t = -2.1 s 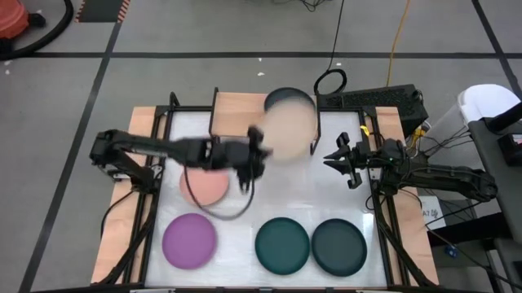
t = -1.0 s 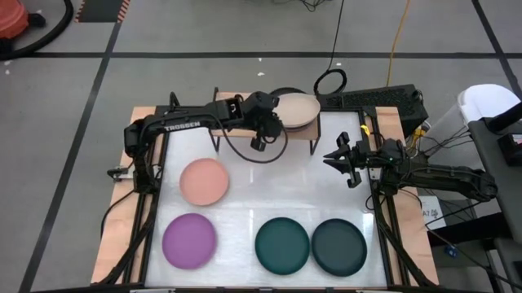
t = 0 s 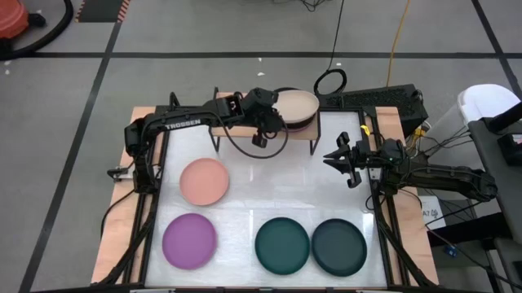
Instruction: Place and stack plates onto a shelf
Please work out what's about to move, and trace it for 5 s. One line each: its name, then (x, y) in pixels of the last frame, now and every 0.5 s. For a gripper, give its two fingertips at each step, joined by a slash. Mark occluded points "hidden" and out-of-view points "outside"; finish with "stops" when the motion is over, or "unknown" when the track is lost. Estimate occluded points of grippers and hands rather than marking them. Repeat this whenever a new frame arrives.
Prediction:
robot's left gripper: (281, 118)/(280, 121) (282, 117)/(280, 123) (285, 106)/(284, 118) (285, 109)/(285, 122) (276, 116)/(277, 130) (255, 125)/(258, 138) (247, 129)/(250, 142) (247, 129)/(250, 142) (247, 126)/(251, 139) (247, 136)/(249, 149) (231, 131)/(234, 143)
robot's right gripper: (324, 159)/(323, 156) (324, 159)/(323, 156) (323, 160)/(322, 157) (322, 161)/(321, 157) (320, 159)/(320, 156) (320, 160)/(319, 157) (319, 159)/(319, 156) (319, 159)/(318, 156) (315, 168)/(314, 165) (319, 172)/(319, 169) (325, 201)/(324, 198)

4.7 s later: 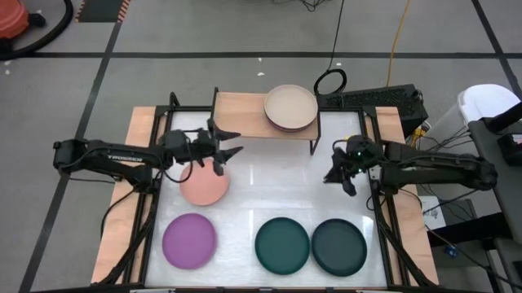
dark blue-green plate: (339, 247) (339, 247) (339, 247) (338, 244) (332, 232) (309, 199) (286, 139) (260, 108) (242, 103) (237, 109) (238, 114)
robot's left gripper: (242, 135)/(244, 147) (231, 131)/(234, 142) (231, 130)/(234, 142) (231, 130)/(233, 142) (231, 130)/(233, 142) (230, 129)/(232, 141) (228, 128)/(230, 139) (218, 124)/(220, 136) (220, 121)/(222, 132) stops
robot's right gripper: (324, 183)/(324, 181) (324, 209)/(323, 207) (322, 223)/(321, 220) (322, 222)/(321, 220) (325, 210)/(325, 210) (317, 173)/(317, 173) (315, 108)/(315, 108) (275, 82)/(275, 82) (259, 78)/(259, 78) (253, 91)/(253, 91) (253, 92)/(254, 91)

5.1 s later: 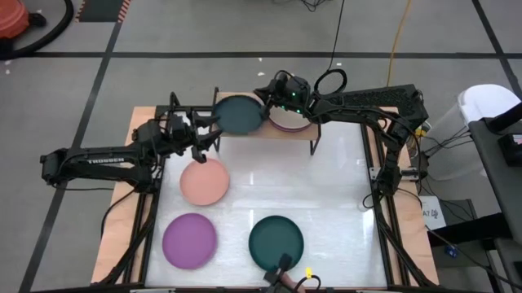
dark blue-green plate: (238, 115) (241, 118) (241, 118) (241, 118) (240, 118) (240, 118) (240, 118) (240, 118) (240, 115) (242, 102) (243, 95)
pink plate: (204, 181) (204, 181) (204, 181) (204, 181) (204, 181) (204, 181) (204, 181) (206, 181) (239, 160) (247, 127) (240, 94)
robot's left gripper: (221, 118)/(223, 129) (220, 117)/(223, 128) (219, 113)/(223, 124) (229, 119)/(234, 130) (240, 140)/(244, 151) (224, 176)/(228, 186) (218, 190)/(223, 199) (216, 193)/(219, 198) (245, 198)/(245, 199) (244, 143)/(244, 143) (237, 120)/(237, 121)
robot's right gripper: (254, 91)/(255, 90) (256, 82)/(257, 80) (286, 125)/(286, 122) (311, 156)/(311, 154) stops

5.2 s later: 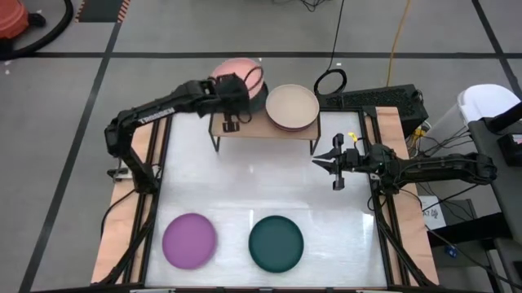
dark blue-green plate: (243, 95) (243, 99) (242, 105) (242, 109) stops
pink plate: (237, 80) (240, 95) (241, 106) stops
green plate: (276, 243) (276, 243) (276, 243) (276, 243) (276, 243) (276, 243) (276, 243) (276, 243) (276, 243) (276, 242) (276, 232)
robot's left gripper: (238, 105)/(238, 106) (242, 115)/(242, 115) (242, 133)/(242, 133) (240, 128)/(240, 134) (231, 121)/(233, 131) (236, 144)/(241, 154) (243, 151)/(247, 160) (232, 147)/(237, 156) (220, 143)/(224, 151) stops
robot's right gripper: (313, 160)/(313, 157) (313, 160)/(313, 157) (313, 160)/(313, 157) (313, 160)/(313, 157) (313, 160)/(313, 158) (313, 170)/(312, 165) (303, 183)/(301, 174) (284, 197)/(282, 190) (279, 214)/(276, 208) (278, 220)/(276, 214) (279, 220)/(278, 215)

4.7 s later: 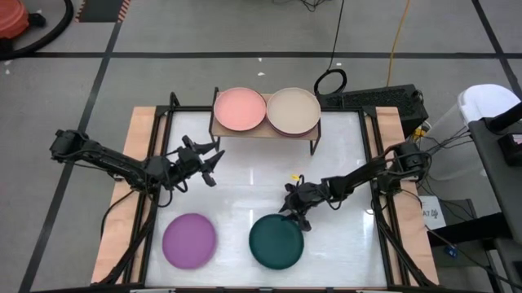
green plate: (277, 242) (276, 228) (275, 214) (254, 137) (243, 98) (240, 102) stops
purple plate: (189, 241) (189, 241) (189, 241) (189, 241) (189, 241) (189, 241) (189, 241) (189, 241) (189, 241) (199, 243) (210, 223)
robot's left gripper: (220, 143)/(225, 150) (221, 144)/(225, 151) (220, 143)/(225, 151) (219, 142)/(223, 150) (219, 143)/(224, 151) (220, 143)/(224, 151) (226, 150)/(229, 159) (235, 185)/(236, 193) (211, 215)/(211, 223) (207, 216)/(206, 223) (215, 207)/(215, 207)
robot's right gripper: (279, 221)/(277, 214) (278, 217)/(278, 217) (270, 186)/(270, 186) (267, 101)/(267, 101) (258, 73)/(258, 73) (256, 81)/(257, 79) (260, 107)/(262, 100) (303, 156)/(303, 148) (313, 168)/(312, 160) stops

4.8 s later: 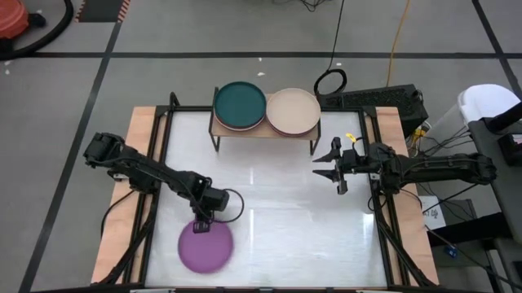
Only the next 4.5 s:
purple plate: (206, 245) (217, 191) (229, 137) (238, 94) (238, 99) (239, 103) stops
robot's left gripper: (207, 219)/(207, 219) (226, 156)/(226, 156) (214, 85)/(214, 85) (218, 82)/(219, 83) (215, 79)/(221, 83) (207, 81)/(212, 87) (211, 112)/(213, 117) (216, 136)/(218, 140) (215, 148)/(216, 152) unknown
robot's right gripper: (313, 170)/(312, 162) (313, 170)/(312, 162) (313, 169)/(313, 161) (313, 169)/(313, 161) (313, 169)/(313, 161) (319, 168)/(319, 160) (332, 163)/(332, 155) (328, 168)/(328, 160) (324, 167)/(325, 159) unknown

